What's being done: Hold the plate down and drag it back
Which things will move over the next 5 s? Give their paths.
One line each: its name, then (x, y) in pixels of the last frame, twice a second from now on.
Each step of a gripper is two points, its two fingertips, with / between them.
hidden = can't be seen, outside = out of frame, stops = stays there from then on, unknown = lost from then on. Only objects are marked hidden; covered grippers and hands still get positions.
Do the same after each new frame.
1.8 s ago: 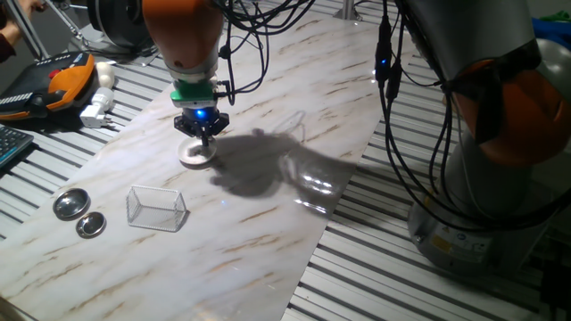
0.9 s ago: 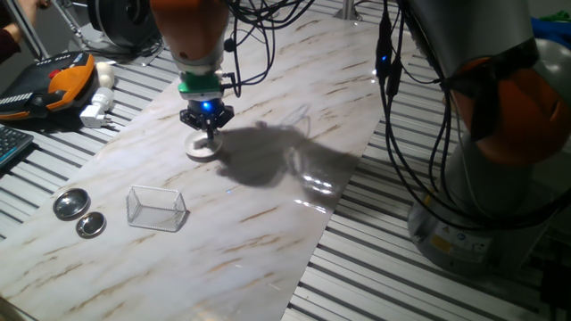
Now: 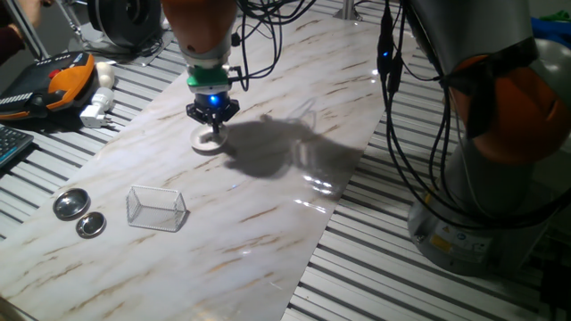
small white plate: (209, 139) (213, 134) (217, 130) (219, 127) (222, 124) stops
gripper: (215, 128)/(215, 128) (220, 123)/(220, 123) (224, 119)/(224, 119) (226, 117)/(226, 117) (228, 114)/(228, 114) (229, 112)/(229, 112) (231, 111)/(231, 111) (229, 111)/(229, 111) (224, 113)/(224, 113) (213, 112)/(213, 112) (213, 118)/(213, 118)

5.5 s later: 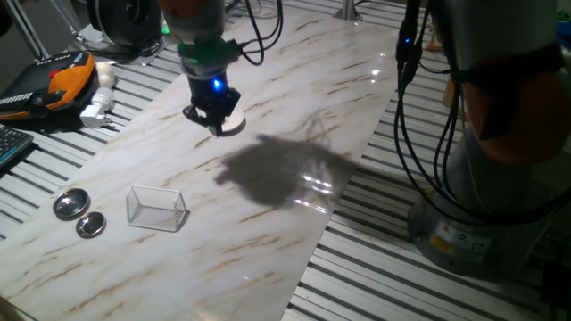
gripper: (217, 134)/(217, 134) (220, 137)/(220, 137) (224, 135)/(224, 135) (224, 135)/(224, 135) (224, 135)/(224, 135) (225, 135)/(225, 135) (226, 132)/(226, 132) (231, 111)/(231, 111) (234, 95)/(234, 95) stops

